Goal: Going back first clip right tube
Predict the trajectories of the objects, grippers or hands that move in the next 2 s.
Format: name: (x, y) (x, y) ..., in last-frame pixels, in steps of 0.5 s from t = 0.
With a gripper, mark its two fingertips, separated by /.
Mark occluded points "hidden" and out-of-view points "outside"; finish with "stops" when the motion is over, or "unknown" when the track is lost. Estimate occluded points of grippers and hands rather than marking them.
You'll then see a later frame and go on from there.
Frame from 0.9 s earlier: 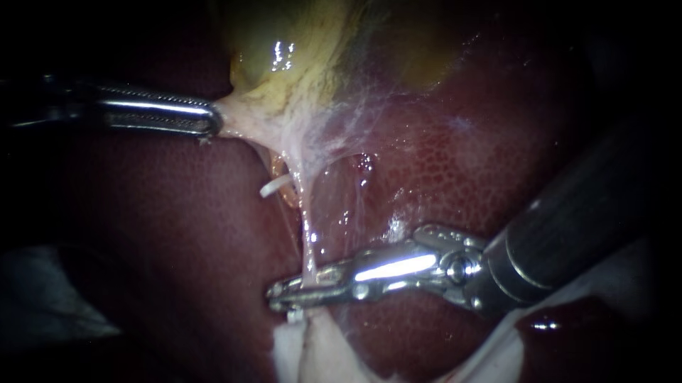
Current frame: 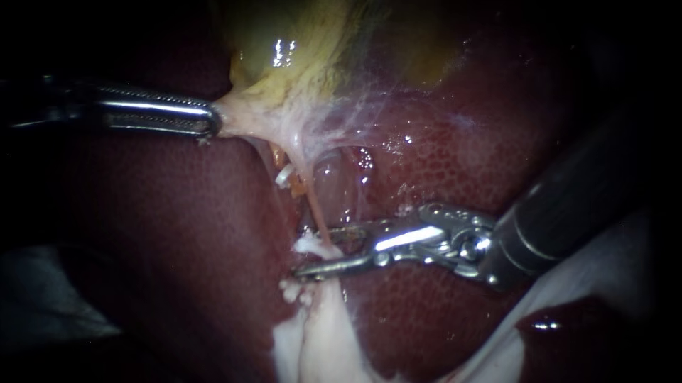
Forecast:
white surgical clip: (317, 251) (315, 256) (313, 262) (318, 264) (326, 269)
left gripper: (217, 114)/(215, 130) (215, 114)/(213, 130) (212, 114)/(210, 131) (222, 119)/(219, 134) (249, 130)/(246, 144)
right gripper: (306, 235)/(294, 274) (334, 219)/(324, 269) (361, 202)/(355, 264) (414, 180)/(408, 246) (427, 179)/(422, 244)

